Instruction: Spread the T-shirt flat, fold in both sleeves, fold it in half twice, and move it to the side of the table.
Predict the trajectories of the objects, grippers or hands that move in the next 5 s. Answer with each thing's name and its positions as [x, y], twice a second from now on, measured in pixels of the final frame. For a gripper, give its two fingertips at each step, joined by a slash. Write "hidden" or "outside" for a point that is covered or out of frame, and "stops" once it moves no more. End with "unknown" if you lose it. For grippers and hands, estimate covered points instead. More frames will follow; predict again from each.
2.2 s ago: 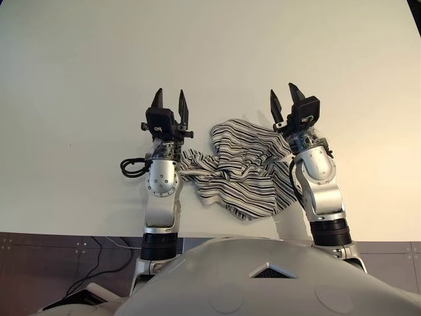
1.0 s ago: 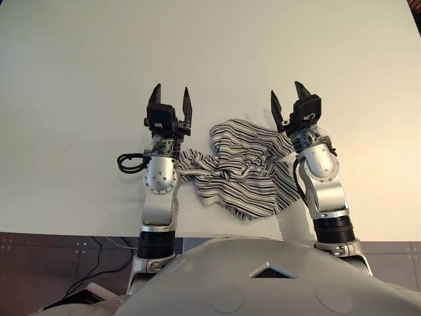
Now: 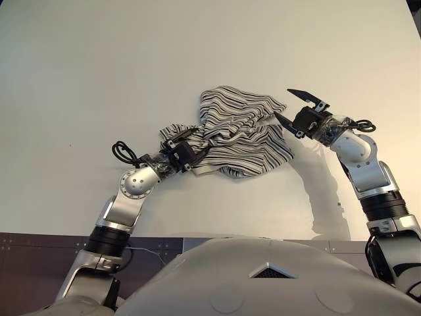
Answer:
black and white striped T-shirt: [232, 134] [229, 134] [229, 134] [229, 133] [232, 135] [236, 131] [240, 124] [239, 129] [237, 136] [236, 136] [234, 129]
left gripper: [199, 128]/[210, 148] [187, 138]/[195, 163] [184, 146]/[185, 166] [193, 149]/[193, 162] [204, 140]/[202, 150] [215, 128]/[214, 137] [228, 119]/[228, 125] [219, 136]/[219, 144] [206, 161]/[205, 169] [210, 159]/[210, 178] [199, 151]/[198, 168]
right gripper: [287, 90]/[274, 112] [270, 143]/[264, 167] [270, 142]/[264, 164] [268, 136]/[260, 158] [271, 139]/[263, 162] [265, 149]/[257, 172] [250, 160]/[243, 181] [268, 148]/[261, 169] [295, 129]/[287, 151] [292, 117]/[287, 138] [287, 107]/[281, 128]

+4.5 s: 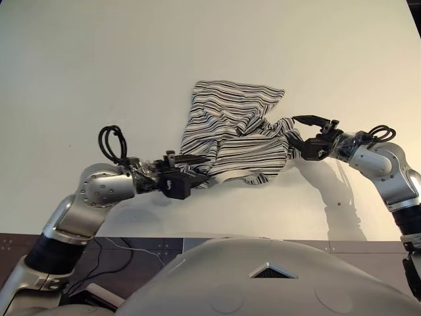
black and white striped T-shirt: [236, 136] [234, 129] [233, 122] [231, 120] [232, 122] [232, 122] [233, 122] [234, 122] [234, 130] [245, 127] [251, 122]
left gripper: [210, 159]/[210, 178] [199, 151]/[198, 168] [187, 142]/[186, 158] [191, 144]/[191, 160] [200, 149]/[201, 163] [201, 147]/[201, 163] [199, 139]/[200, 156] [195, 130]/[198, 147] [197, 146]/[198, 161] [184, 141]/[185, 157] [202, 127]/[207, 146]
right gripper: [292, 117]/[287, 138] [287, 107]/[281, 128] [282, 96]/[275, 119] [278, 106]/[270, 129] [279, 136]/[275, 160] [265, 155]/[265, 171] [265, 159]/[266, 169] [268, 159]/[270, 165] [279, 161]/[280, 165] [304, 136]/[305, 142] [304, 124]/[305, 128]

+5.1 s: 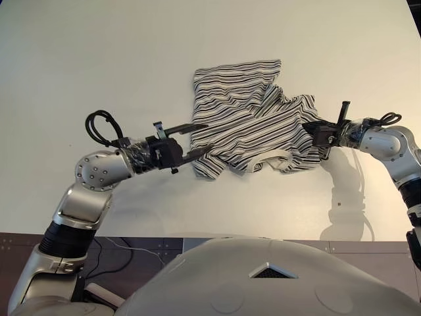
black and white striped T-shirt: [251, 121] [249, 121] [238, 138] [238, 138] [238, 138] [238, 138] [238, 138] [230, 130] [222, 122] [226, 117] [227, 118]
left gripper: [209, 126]/[214, 145] [201, 150]/[202, 165] [158, 151]/[157, 166] [185, 157]/[185, 174] [188, 165]/[187, 180] [192, 172]/[189, 187] [195, 180]/[190, 194] [178, 121]/[175, 136] [160, 63]/[160, 79] [180, 103]/[179, 110] [184, 114]/[182, 122]
right gripper: [302, 124]/[303, 128] [295, 128]/[297, 132] [293, 133]/[296, 138] [303, 131]/[304, 135] [303, 141]/[306, 147] [304, 150]/[307, 158] [305, 160]/[309, 170] [317, 101]/[319, 109] [330, 43]/[329, 48] [249, 160]/[250, 164] [250, 162]/[251, 166]

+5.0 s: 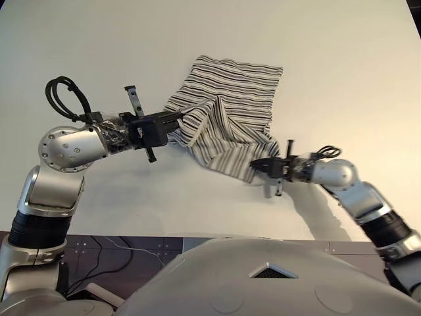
black and white striped T-shirt: [227, 118] [257, 134] [254, 136] [253, 138] [253, 137] [252, 130] [248, 80] [244, 30] [251, 41] [253, 136] [253, 147]
left gripper: [184, 114]/[182, 122] [213, 185]/[207, 192] [207, 186]/[202, 195] [205, 185]/[199, 194] [203, 181]/[198, 190] [196, 161]/[191, 171] outside outside [180, 11]/[179, 24] [209, 172]/[205, 182] [186, 133]/[189, 143]
right gripper: [250, 162]/[251, 166] [320, 124]/[320, 127] [319, 170]/[318, 179] [306, 182]/[308, 195] [301, 175]/[307, 184] [306, 151]/[311, 160] outside outside [320, 0]/[322, 3] [324, 156]/[327, 163] [320, 139]/[320, 153]

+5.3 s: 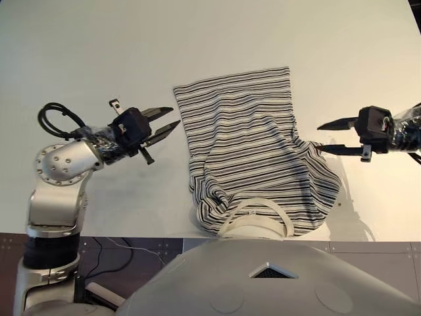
black and white striped T-shirt: [254, 154] [258, 138] [270, 111] [270, 112] [270, 113] [267, 116] [254, 130] [240, 136] stops
left gripper: [173, 109]/[180, 120] [211, 115]/[211, 124] [206, 53]/[210, 66] [201, 139]/[203, 149] [201, 153]/[203, 163] [204, 140]/[205, 150] [182, 162]/[180, 171] [163, 154]/[162, 164] [146, 168]/[156, 171] [145, 177]/[157, 175] [153, 173]/[162, 171]
right gripper: [317, 128]/[315, 147] [284, 90]/[279, 105] [297, 70]/[290, 89] [295, 76]/[287, 94] [295, 86]/[287, 103] [297, 90]/[289, 108] [304, 105]/[296, 123] [315, 124]/[308, 141] [343, 112]/[332, 129] [350, 107]/[337, 124] [341, 103]/[330, 120]

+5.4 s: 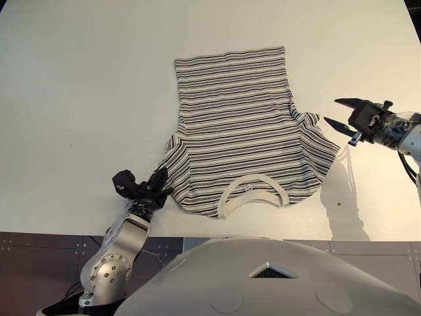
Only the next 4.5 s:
black and white striped T-shirt: [240, 136] [245, 135] [250, 134] [251, 134] [249, 135] [247, 135] [243, 134] stops
left gripper: [160, 170]/[166, 167] [191, 165]/[196, 166] [222, 160]/[226, 165] [201, 190]/[203, 196] [199, 198]/[201, 204] [196, 196]/[197, 201] [196, 193]/[198, 199] [195, 188]/[198, 194] [188, 194]/[188, 203] [188, 190]/[185, 204]
right gripper: [334, 100]/[324, 117] [328, 104]/[318, 121] [322, 108]/[312, 125] [360, 134]/[348, 141] [334, 153]/[330, 151] [328, 153]/[324, 152] [300, 143]/[296, 144] [285, 153]/[282, 159] [313, 173]/[313, 185] [314, 178]/[314, 192]

